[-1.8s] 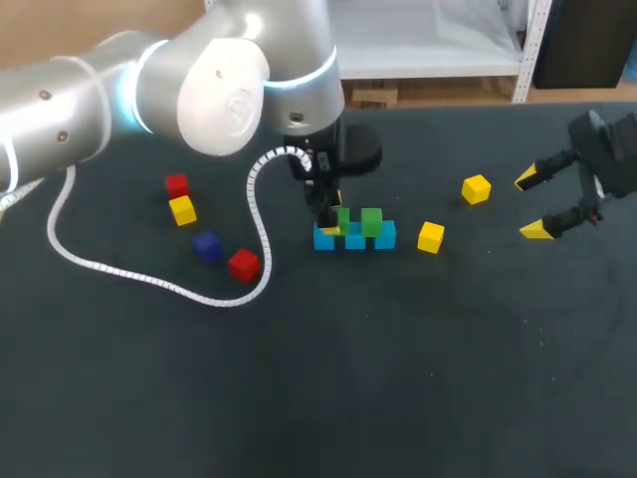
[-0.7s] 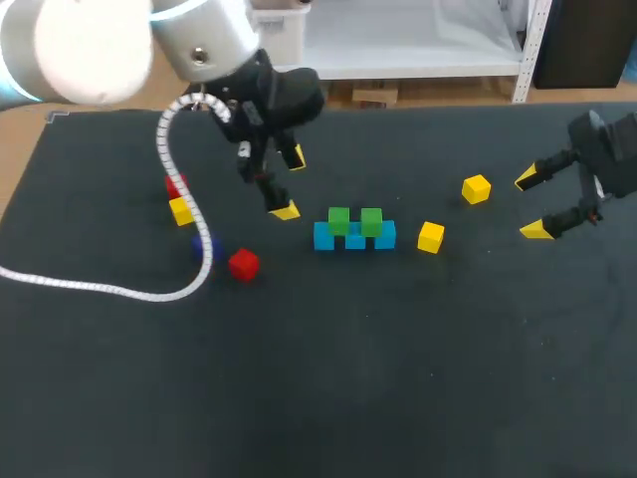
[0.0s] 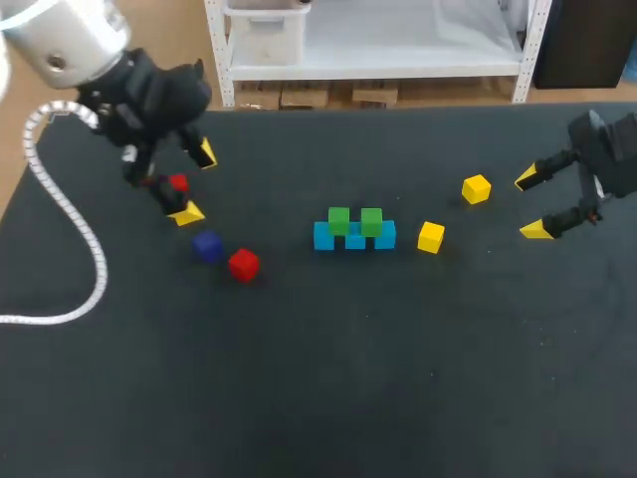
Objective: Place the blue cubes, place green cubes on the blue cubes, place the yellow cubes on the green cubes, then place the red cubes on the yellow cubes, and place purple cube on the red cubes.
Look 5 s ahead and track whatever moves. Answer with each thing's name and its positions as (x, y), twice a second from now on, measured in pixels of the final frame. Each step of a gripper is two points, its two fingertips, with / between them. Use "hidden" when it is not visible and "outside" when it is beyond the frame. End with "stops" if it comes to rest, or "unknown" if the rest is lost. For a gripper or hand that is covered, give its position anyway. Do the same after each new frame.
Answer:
robot's left gripper: (207, 166)/(195, 216) (168, 167)/(152, 218) (152, 162)/(135, 215) (141, 153)/(127, 206) stops
robot's right gripper: (524, 232)/(520, 188) (524, 232)/(520, 188) (524, 232)/(520, 188) (524, 232)/(520, 188) (524, 234)/(515, 188) (503, 226)/(472, 180) (489, 222)/(439, 189) (480, 220)/(423, 204) (474, 231)/(419, 213) (466, 238)/(414, 223) (458, 237)/(413, 224)

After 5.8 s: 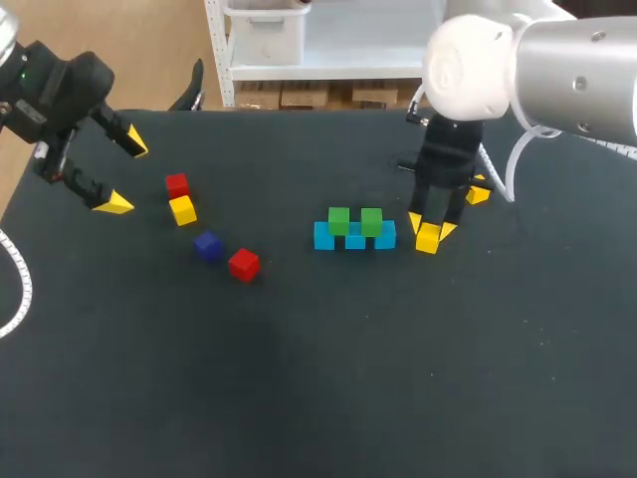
yellow cube: (428, 238) (437, 223) (448, 204) (450, 199) (445, 193) (413, 186) (383, 193) (359, 193) (353, 200) (357, 206) (358, 208)
robot's right gripper: (437, 237)/(418, 231) (448, 222)/(431, 214) (454, 206)/(444, 193) (460, 205)/(455, 190) (453, 193)/(449, 178) (419, 190)/(418, 173) (388, 199)/(387, 182) (361, 198)/(360, 182) (357, 205)/(356, 189) (361, 212)/(361, 195) (360, 212)/(361, 196)

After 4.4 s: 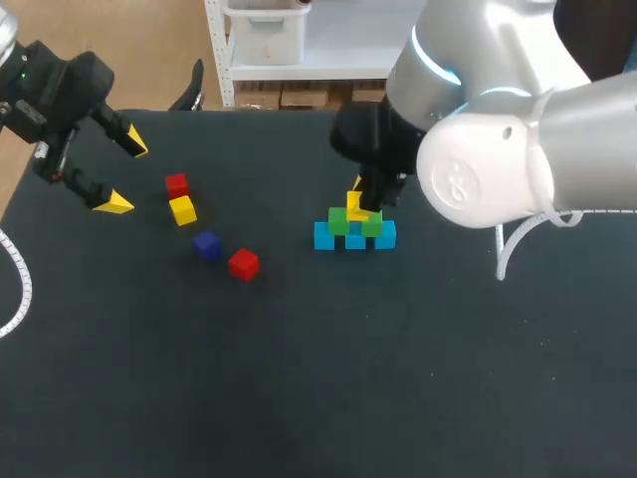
robot's right gripper: (361, 211)/(361, 194) (360, 212)/(360, 196) (361, 213)/(362, 196) (361, 212)/(361, 196) (360, 212)/(360, 196) (358, 211)/(359, 195) (359, 212)/(360, 195) (358, 215)/(360, 192) (363, 207)/(365, 159) (395, 200)/(396, 161) (388, 206)/(388, 203)

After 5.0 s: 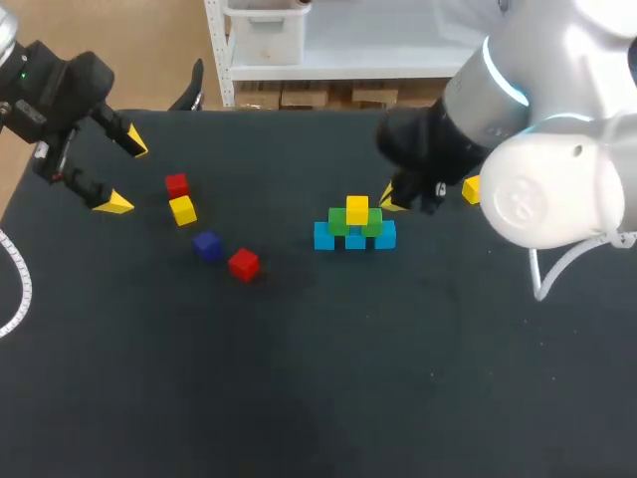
robot's right gripper: (388, 206)/(388, 203) (380, 209)/(380, 209) (376, 209)/(376, 208) (375, 208)/(375, 207) (385, 197)/(385, 197) (436, 199)/(423, 168) (487, 195)/(458, 151) (503, 194)/(471, 155) (494, 190)/(468, 162) (484, 192)/(468, 176) (484, 191)/(473, 179)

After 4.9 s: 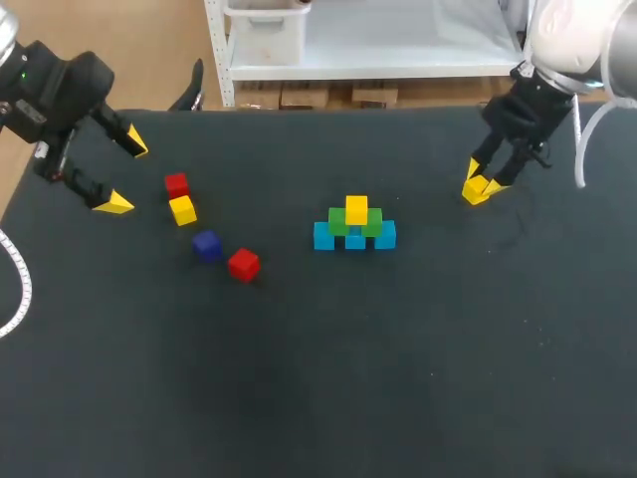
yellow cube: (477, 190) (461, 168) (438, 177) (415, 185) (392, 193) (389, 196) (387, 203) (385, 206) stops
robot's right gripper: (484, 193)/(472, 181) (468, 172)/(461, 159) (434, 180)/(435, 167) (412, 189)/(414, 173) (395, 199)/(397, 182) (392, 202)/(394, 185) (390, 209)/(391, 192) (388, 212)/(388, 195) (385, 213)/(386, 196) stops

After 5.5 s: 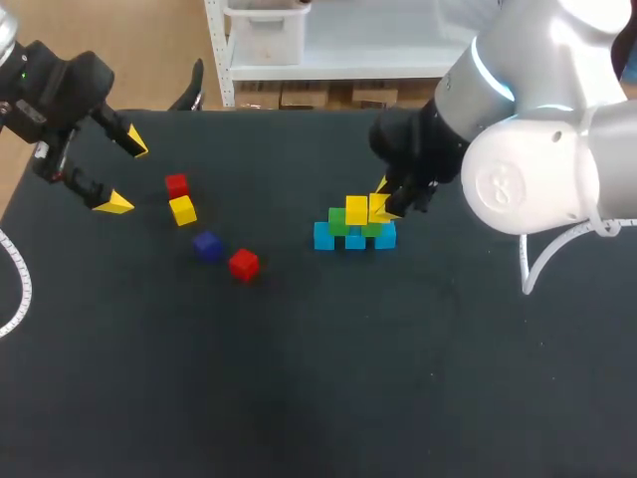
robot's left gripper: (141, 153)/(127, 205) (141, 153)/(127, 205) (141, 153)/(127, 205) (141, 153)/(127, 205) (141, 153)/(127, 205) (141, 153)/(127, 205) (141, 153)/(127, 205) (141, 153)/(127, 205) (141, 153)/(127, 205) (141, 153)/(127, 205) (158, 159)/(128, 213)
robot's right gripper: (383, 214)/(383, 197) (382, 215)/(383, 198) (382, 215)/(382, 198) (381, 215)/(381, 198) (380, 214)/(380, 197) (379, 217)/(379, 193) (393, 214)/(394, 167) (447, 206)/(444, 161) (492, 217)/(484, 174) (514, 219)/(505, 175) (513, 218)/(504, 174)

